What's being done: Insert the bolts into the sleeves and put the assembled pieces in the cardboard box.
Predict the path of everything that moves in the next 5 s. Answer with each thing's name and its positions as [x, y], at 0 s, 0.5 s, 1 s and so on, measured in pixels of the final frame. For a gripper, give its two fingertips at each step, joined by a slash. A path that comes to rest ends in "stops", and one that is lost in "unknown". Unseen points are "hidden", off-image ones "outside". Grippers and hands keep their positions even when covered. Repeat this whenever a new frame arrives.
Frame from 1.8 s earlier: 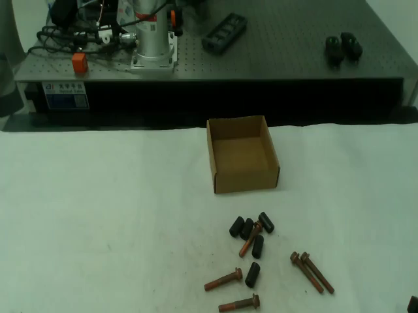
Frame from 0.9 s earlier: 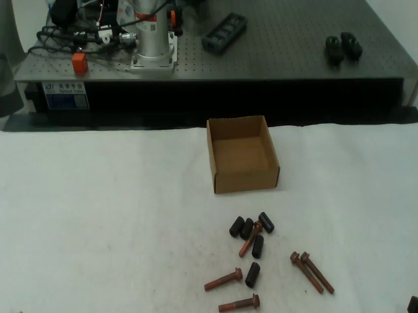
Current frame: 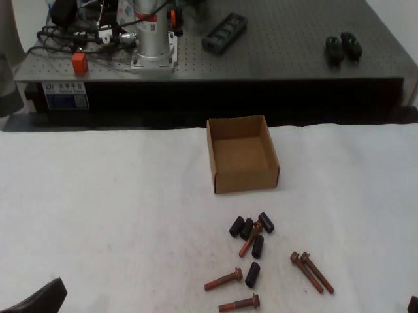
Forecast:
rusty bolt: [317, 272] [317, 272] [317, 272] [317, 272] [317, 272] [317, 272] [317, 272] [317, 272] [315, 269] [314, 251] [335, 211]
left gripper: [66, 290]/[60, 278] [69, 286]/[61, 273] [67, 279]/[59, 267] [66, 273]/[57, 260] [73, 237]/[65, 223] [82, 193]/[74, 177] [117, 167]/[113, 150] [147, 172]/[145, 157] [158, 196]/[158, 182] [177, 221]/[179, 208] [234, 245]/[225, 233]
right gripper: [408, 308]/[412, 297] [408, 308]/[412, 297] [406, 268]/[413, 257] [405, 228]/[414, 217] [376, 223]/[386, 214] [341, 227]/[351, 220] [316, 253]/[331, 246] [310, 274]/[324, 266] [310, 272]/[321, 265] [309, 250]/[319, 245] [329, 205]/[338, 200]

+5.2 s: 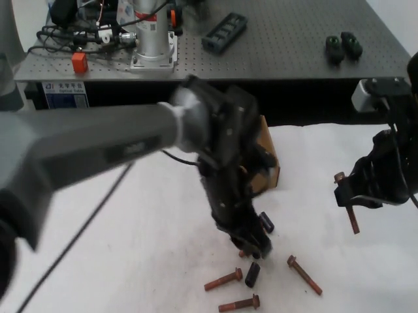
rusty bolt: [347, 202] [348, 205] [341, 168] [319, 111] [297, 124] [292, 149] [297, 130] [314, 96] [341, 109] [324, 226] hidden
black sleeve: [253, 275] [253, 275] [249, 271] hidden [281, 183] [283, 193] [289, 196] [298, 200] [305, 198] [285, 208] [262, 220]
left gripper: [257, 257]/[240, 245] [257, 286]/[243, 274] [260, 250]/[250, 242] [277, 197]/[270, 187] [289, 190]/[282, 179] [291, 199]/[283, 188] [298, 202]/[292, 190] [308, 209]/[301, 195] [315, 207]/[309, 193] [295, 215]/[289, 203] [271, 227]/[266, 217]
right gripper: [340, 196]/[349, 191] [342, 200]/[351, 194] [335, 164]/[341, 156] [313, 108]/[317, 96] [290, 118]/[296, 105] [284, 143]/[288, 130] [287, 125]/[292, 111] [305, 92]/[311, 78] [332, 105]/[339, 92] [315, 220]/[319, 211] outside

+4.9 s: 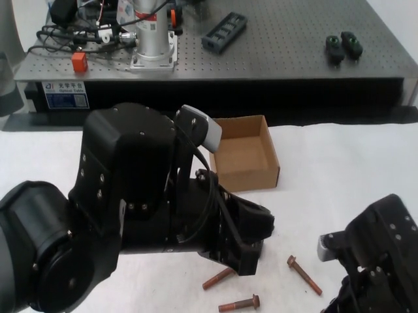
rusty bolt: hidden [325, 312] hidden hidden hidden [301, 248] [307, 202] [304, 175] [298, 188] [295, 202] [290, 198]
black sleeve: [263, 219] [259, 225] [259, 226] [259, 226] [260, 228] [262, 231] [275, 232] [284, 230] [285, 237] [287, 244] [283, 225]
left gripper: [272, 226]/[266, 216] [268, 232]/[263, 221] [267, 233]/[262, 222] [267, 233]/[262, 222] [268, 234]/[263, 224] [270, 238]/[265, 227] [284, 240]/[279, 227] [293, 238]/[287, 225] [294, 245]/[289, 232] [295, 253]/[290, 240] [291, 233]/[286, 221]
right gripper: outside outside outside outside outside [295, 241]/[301, 233] [301, 194]/[309, 183] [300, 167]/[307, 154] [294, 182]/[300, 167] [290, 200]/[295, 183] [293, 208]/[298, 188]

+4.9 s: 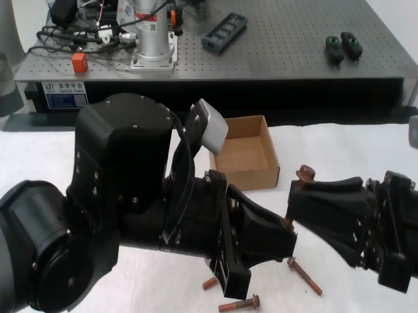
rusty bolt: [293, 205] [278, 169] [263, 134] [259, 148] [264, 160] stops
rusty bolt: [304, 275] [304, 275] [304, 275] [304, 275] [304, 275] [305, 274] [306, 274] [349, 251] [359, 250] [339, 198] [313, 131]
black sleeve: [285, 235] [273, 184] [262, 134] [259, 147] [263, 157] stops
black sleeve: hidden hidden [236, 226] [236, 226] [236, 226] [236, 226] [236, 226] [236, 226] [236, 226] [245, 215] [256, 201]
left gripper: [294, 244]/[289, 231] [280, 190]/[274, 181] [267, 136]/[258, 131] [265, 139]/[252, 135] [249, 99]/[230, 96] [222, 148]/[208, 142] [196, 197]/[187, 187] [233, 215]/[220, 204] [240, 231]/[230, 223] [250, 224]/[241, 215] [262, 210]/[255, 200]
right gripper: [288, 208]/[293, 188] [311, 208]/[316, 190] [335, 208]/[339, 193] [353, 234]/[355, 220] [333, 253]/[346, 254] [317, 265]/[329, 262] [301, 276]/[312, 270] [342, 245]/[352, 240] [352, 244]/[362, 238] [333, 191]/[342, 183] [308, 125]/[316, 112]

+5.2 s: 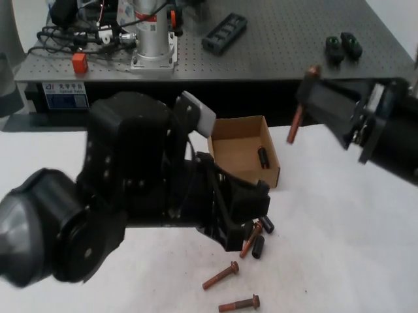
rusty bolt: [303, 104] [291, 126] [283, 140] [274, 157] [253, 145] [240, 105] [242, 127] [243, 150] [244, 158] stops
black sleeve: [260, 196] [266, 190] [271, 187] [269, 181] [255, 140] [241, 102] [243, 124] [245, 146] hidden hidden hidden
left gripper: [266, 205]/[261, 194] [273, 202]/[267, 190] [277, 201]/[271, 189] [277, 192]/[271, 180] [264, 145]/[256, 136] [241, 98]/[230, 94] [229, 103]/[214, 99] [216, 108]/[199, 105] [201, 127]/[184, 124] [184, 155]/[170, 150] [184, 173]/[169, 168]
right gripper: [298, 98]/[306, 84] [285, 119]/[292, 105] [277, 133]/[282, 119] [274, 144]/[278, 128] [296, 154]/[299, 136] [326, 163]/[332, 149] [309, 187]/[319, 179] [293, 212]/[306, 208] [280, 224]/[294, 221] [270, 227]/[283, 223] [263, 227]/[276, 222]

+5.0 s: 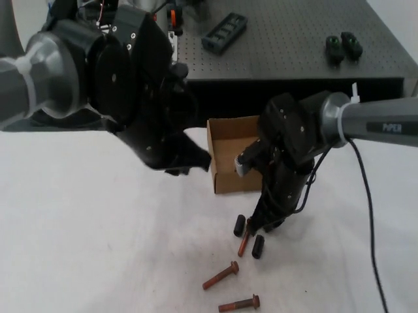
rusty bolt: [246, 236] [246, 236] [248, 230] [256, 200] [264, 169] [273, 144] [282, 140] [291, 136] [291, 135] [256, 147] [251, 162]
black sleeve: [266, 222] [321, 181] [338, 203] [318, 215] [298, 227] [283, 229] [288, 192] [293, 156] [291, 130] [254, 143] [253, 163]
black sleeve: [240, 225] [240, 225] [239, 225] [234, 223] [229, 221] [225, 220] [225, 220] [225, 220] [225, 220] [225, 220] hidden
left gripper: [184, 173]/[169, 168] [244, 218]/[227, 210] [264, 222]/[241, 209] [269, 194]/[253, 182] [274, 166]/[264, 156] [275, 148]/[270, 138] [259, 165]/[255, 155] [244, 183]/[239, 171] [229, 205]/[223, 195] [216, 243]/[199, 250] [227, 277]/[216, 271]
right gripper: [263, 227]/[276, 222] [318, 185]/[328, 181] [334, 208]/[343, 201] [313, 222]/[320, 213] [292, 236]/[296, 225] [277, 240]/[279, 227] [282, 202]/[286, 190] [287, 163]/[292, 153] [284, 134]/[291, 126] [250, 145]/[259, 140] [257, 120]/[273, 115]

